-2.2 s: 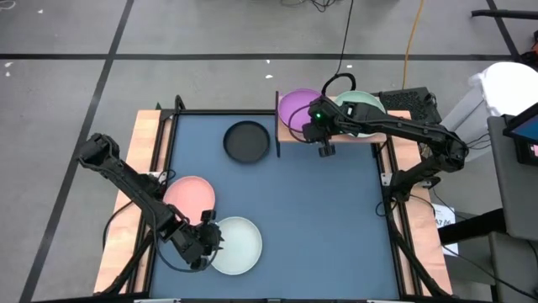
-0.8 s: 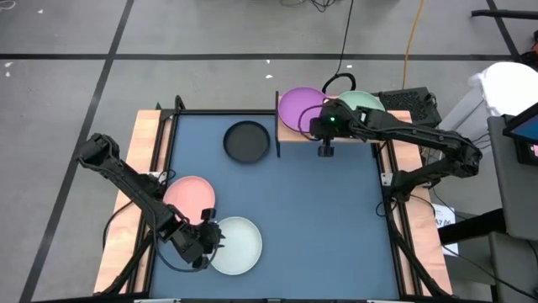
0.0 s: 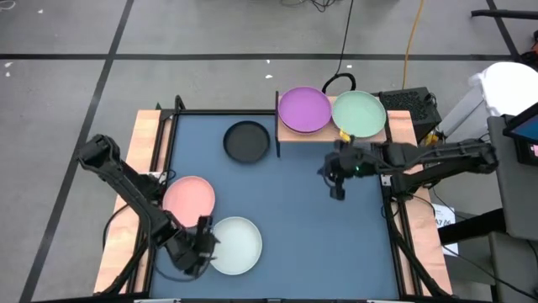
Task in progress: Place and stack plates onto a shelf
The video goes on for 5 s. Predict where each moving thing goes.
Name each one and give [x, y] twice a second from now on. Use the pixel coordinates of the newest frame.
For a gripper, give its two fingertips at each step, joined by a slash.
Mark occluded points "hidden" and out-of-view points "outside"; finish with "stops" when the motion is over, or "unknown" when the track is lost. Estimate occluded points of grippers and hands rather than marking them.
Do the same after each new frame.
white plate: [234, 246] [234, 246] [234, 246] [231, 243] [231, 239] [239, 239] [243, 237] [246, 233] [250, 230] [254, 235] [252, 243]
robot's left gripper: [220, 244]/[216, 259] [217, 259]/[212, 270] [215, 261]/[209, 271] [213, 257]/[209, 264] [212, 262]/[212, 262] [221, 265]/[221, 265] [227, 260]/[227, 260] [232, 254]/[232, 254] [231, 256]/[231, 256] [234, 252]/[233, 253] [226, 263]/[226, 264]
robot's right gripper: [316, 172]/[316, 171] [317, 190]/[317, 189] [315, 197]/[315, 196] [315, 203]/[315, 202] [313, 211]/[313, 210] [315, 215]/[315, 214] [312, 205]/[312, 204] [293, 220]/[293, 219] [284, 237]/[283, 236] [287, 249]/[285, 241] [285, 254]/[280, 243]

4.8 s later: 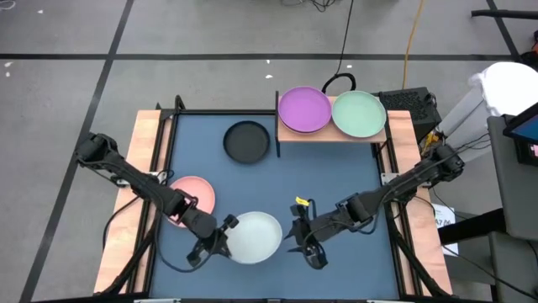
white plate: [253, 238] [250, 251] [250, 253] [253, 257] [254, 247] [237, 257] [240, 258] [240, 258] [246, 249] [265, 221] [293, 182]
robot's left gripper: [230, 257]/[230, 257] [223, 267]/[223, 268] [223, 269]/[222, 270] [225, 269]/[225, 269] [236, 256]/[233, 260] [232, 261]/[231, 261] [225, 255]/[224, 255] [225, 254]/[224, 254] [225, 254]/[225, 254] [225, 254]/[225, 254] [232, 250]/[232, 250]
robot's right gripper: [287, 251]/[284, 240] [280, 259]/[275, 249] [281, 261]/[276, 253] [281, 261]/[280, 261] [279, 260]/[279, 259] [269, 254]/[268, 252] [261, 274]/[256, 267] [267, 269]/[263, 263] [265, 266]/[265, 266] [275, 245]/[275, 245] [297, 212]/[297, 212]

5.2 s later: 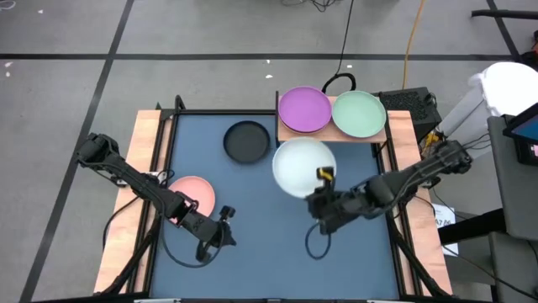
white plate: [304, 167] [326, 130] [352, 109] [356, 110] [359, 111] stops
robot's right gripper: [304, 196]/[304, 196] [319, 155]/[319, 155] [334, 128]/[334, 128] [343, 120]/[343, 120] [339, 123]/[339, 123] [340, 123]/[340, 123] [339, 128]/[339, 128] [338, 129]/[339, 128] [343, 127]/[344, 125] [341, 128]/[345, 125] [340, 127]/[341, 127]

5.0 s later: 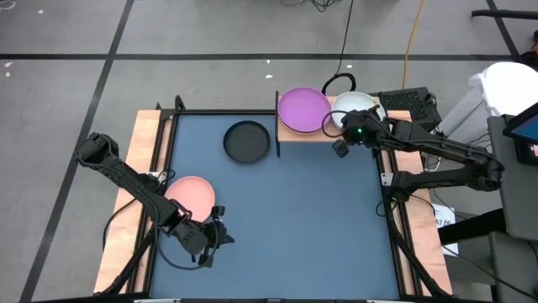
pink plate: [188, 201] [188, 201] [188, 201] [188, 201] [188, 201] [188, 201] [188, 201] [188, 201] [188, 201] [190, 199] [205, 193]
robot's left gripper: [234, 242]/[234, 242] [234, 242]/[234, 242] [234, 242]/[234, 242] [234, 242]/[234, 242] [234, 242]/[234, 242] [232, 239]/[232, 239] [217, 206]/[217, 207] [210, 204]/[215, 209] [208, 206]/[214, 212] [209, 207]/[213, 211] [215, 213]/[215, 214]
robot's right gripper: [340, 127]/[341, 127] [336, 127]/[336, 127] [338, 125]/[338, 125] [340, 126]/[340, 126] [341, 121]/[341, 121] [325, 158]/[325, 158] [309, 204]/[309, 204] [310, 217]/[310, 217] [309, 217]/[309, 217] [309, 217]/[309, 217] [306, 214]/[306, 214]

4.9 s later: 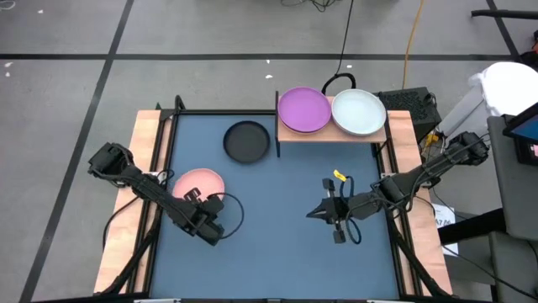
pink plate: [198, 192] [230, 199] [246, 208] [251, 219] [253, 225] [257, 227] [262, 221] [271, 210] [290, 206] [301, 206] [306, 187]
robot's left gripper: [212, 210]/[213, 210] [231, 223]/[231, 224] [241, 233]/[240, 234] [239, 244]/[239, 245] [240, 248]/[239, 249] [240, 248]/[240, 249] [252, 236]/[250, 242] [256, 216]/[254, 227] [251, 182]/[251, 192] [245, 161]/[246, 170] [247, 164]/[247, 173]
robot's right gripper: [306, 215]/[306, 215] [305, 210]/[305, 210] [296, 225]/[296, 220] [282, 236]/[279, 228] [282, 239]/[279, 233] [277, 239]/[276, 236] [278, 239]/[277, 238] [285, 232]/[285, 232] [301, 229]/[301, 228] [309, 235]/[309, 235] [308, 214]/[308, 214]

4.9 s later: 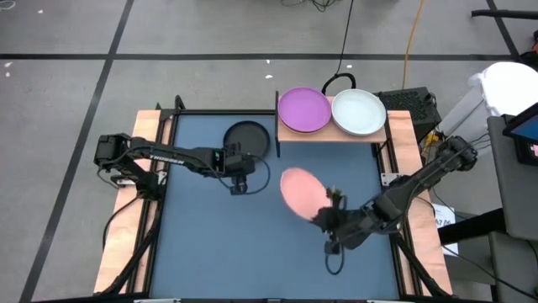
pink plate: [306, 194] [305, 155] [324, 122] [339, 112] [352, 106] [357, 105] stops
robot's right gripper: [308, 222]/[308, 221] [305, 184]/[305, 184] [316, 150]/[316, 150] [327, 134]/[327, 134] [336, 126]/[336, 125] [346, 122]/[346, 121] [344, 123]/[344, 123] [342, 124]/[342, 124] [343, 124]/[343, 124] [343, 124]/[345, 123] [343, 125]/[348, 119]

